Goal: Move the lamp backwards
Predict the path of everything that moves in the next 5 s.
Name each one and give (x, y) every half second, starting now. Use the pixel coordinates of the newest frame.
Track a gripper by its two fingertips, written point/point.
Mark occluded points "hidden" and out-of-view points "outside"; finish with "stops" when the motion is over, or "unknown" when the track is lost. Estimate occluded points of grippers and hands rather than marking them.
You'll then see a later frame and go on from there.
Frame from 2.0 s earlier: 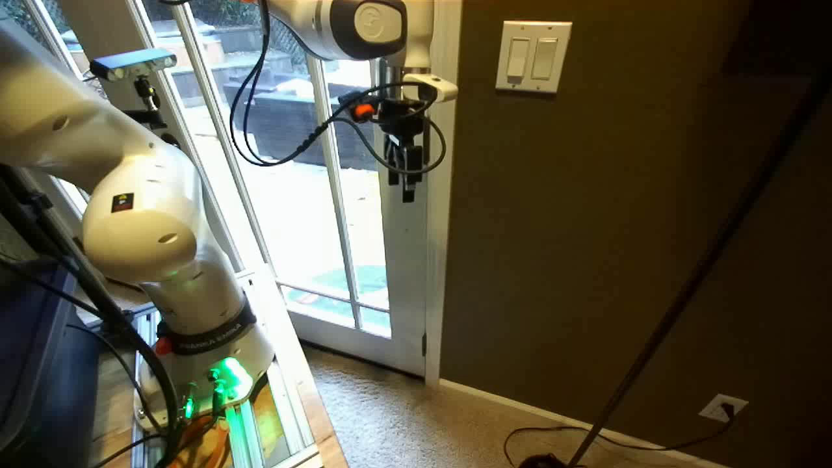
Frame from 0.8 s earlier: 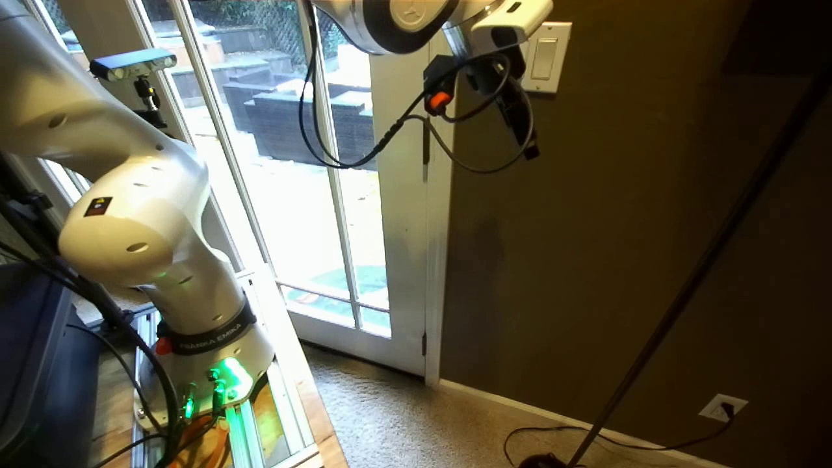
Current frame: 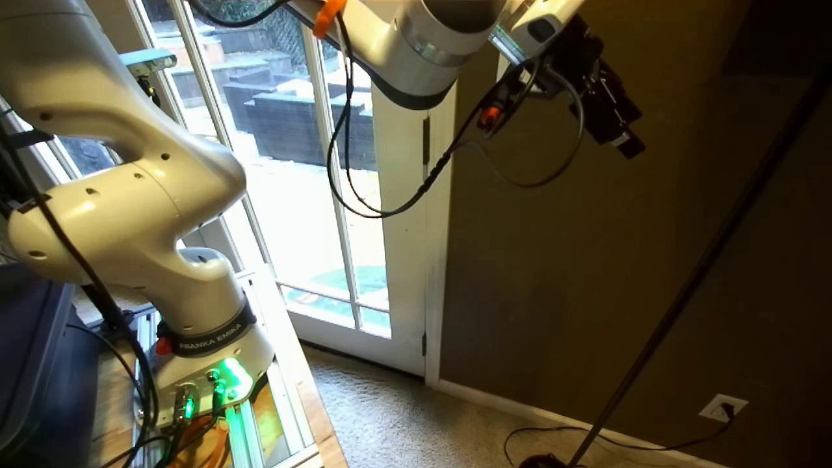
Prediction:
gripper: (636, 151)/(633, 120) (647, 136)/(643, 109) (665, 168)/(664, 144) (680, 177)/(683, 152) (687, 179)/(693, 151) (718, 176)/(725, 145) (735, 194)/(739, 162) (751, 191)/(746, 160) (773, 196)/(764, 167) (776, 201)/(766, 174) (770, 208)/(762, 182)

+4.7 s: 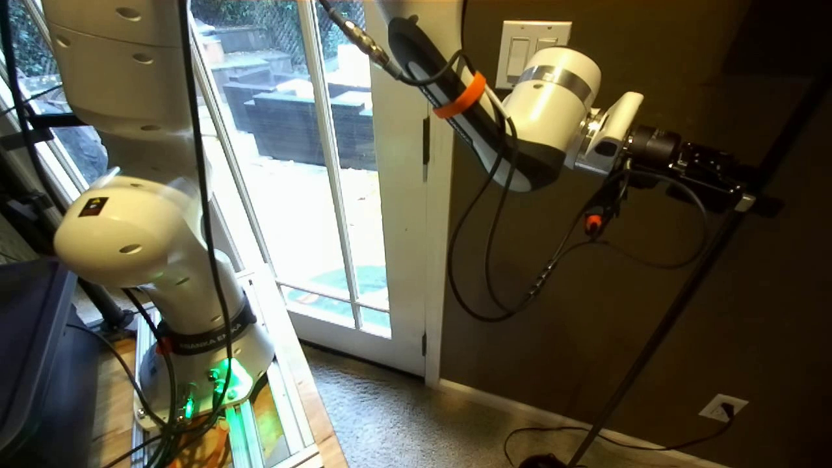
black floor lamp: (695, 279) (695, 279) (694, 279) (690, 279) (682, 280) (676, 281) (674, 279) (676, 275) (691, 267) (704, 264) (722, 264)
gripper: (774, 206)/(764, 179) (770, 203)/(763, 182) (774, 196)/(769, 182) (769, 191)/(767, 185) (757, 192)/(757, 186) (752, 193)/(754, 187) (748, 189)/(749, 182) (754, 184)/(755, 177) (782, 166)/(783, 159) (799, 157)/(799, 150) (827, 152)/(827, 146)

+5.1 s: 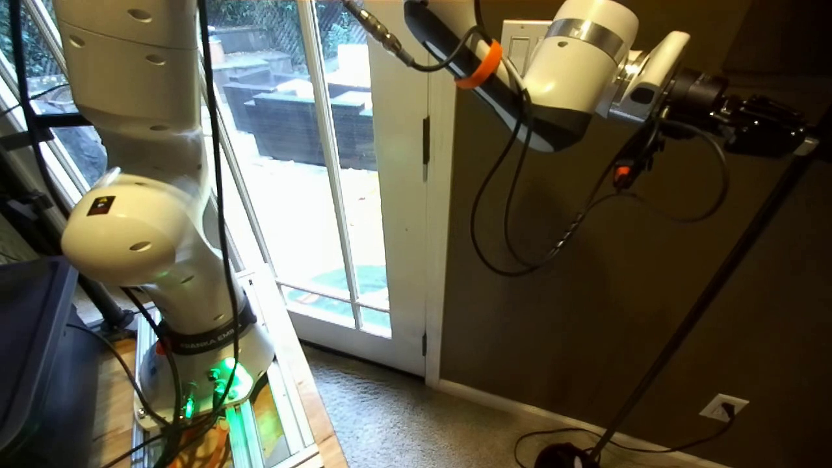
black floor lamp: (728, 264) (751, 271) (775, 277) (797, 287) (812, 297) (817, 315) (822, 330) stops

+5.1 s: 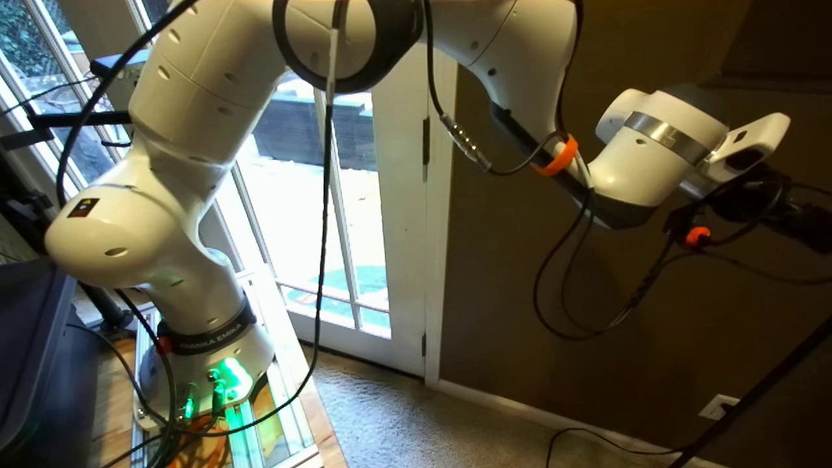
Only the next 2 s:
gripper: outside/(829, 245) outside/(785, 267) (732, 235)/(670, 236) (601, 201)/(556, 194) (598, 205)/(553, 196)

